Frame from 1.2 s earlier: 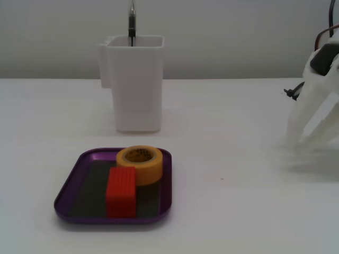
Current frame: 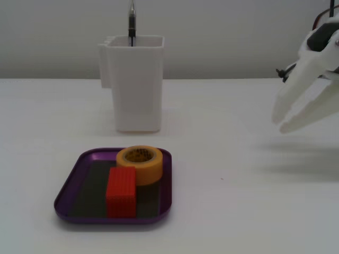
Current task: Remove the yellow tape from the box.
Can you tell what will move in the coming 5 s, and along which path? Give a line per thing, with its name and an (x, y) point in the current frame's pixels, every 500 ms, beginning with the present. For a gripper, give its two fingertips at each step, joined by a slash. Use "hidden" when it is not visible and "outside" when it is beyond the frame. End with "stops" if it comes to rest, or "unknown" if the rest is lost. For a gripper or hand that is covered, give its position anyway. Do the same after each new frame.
yellow tape roll: (139, 165) (139, 165) (139, 165) (139, 165) (139, 165) (139, 165) (139, 165) (140, 164) (142, 163) (144, 162) (158, 142)
red block: (121, 192) (121, 192) (121, 192) (121, 192) (121, 192) (121, 192) (121, 192) (123, 193) (125, 193) (127, 194) (128, 194)
white robot gripper: (275, 123)/(281, 131) (232, 115)/(253, 122) (189, 107)/(224, 114) (159, 111)/(202, 116) (150, 133)/(189, 135) (141, 152)/(178, 151) (137, 156)/(173, 155) (139, 157)/(172, 159) (145, 158)/(171, 161) (151, 159)/(171, 164) (166, 139)/(184, 146)

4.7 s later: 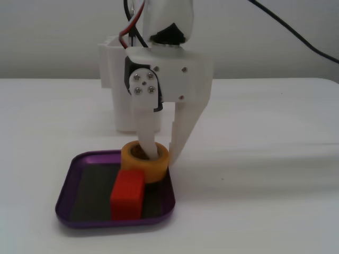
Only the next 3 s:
yellow tape roll: (145, 161) (166, 130) (187, 98) (223, 125) (239, 153) (237, 155) (237, 155)
white robot gripper: (154, 159)/(171, 165) (174, 126)/(192, 134) (195, 94)/(213, 103) (231, 121)/(248, 128) (235, 144)/(264, 144) (238, 114)/(275, 122) (261, 69)/(294, 93)

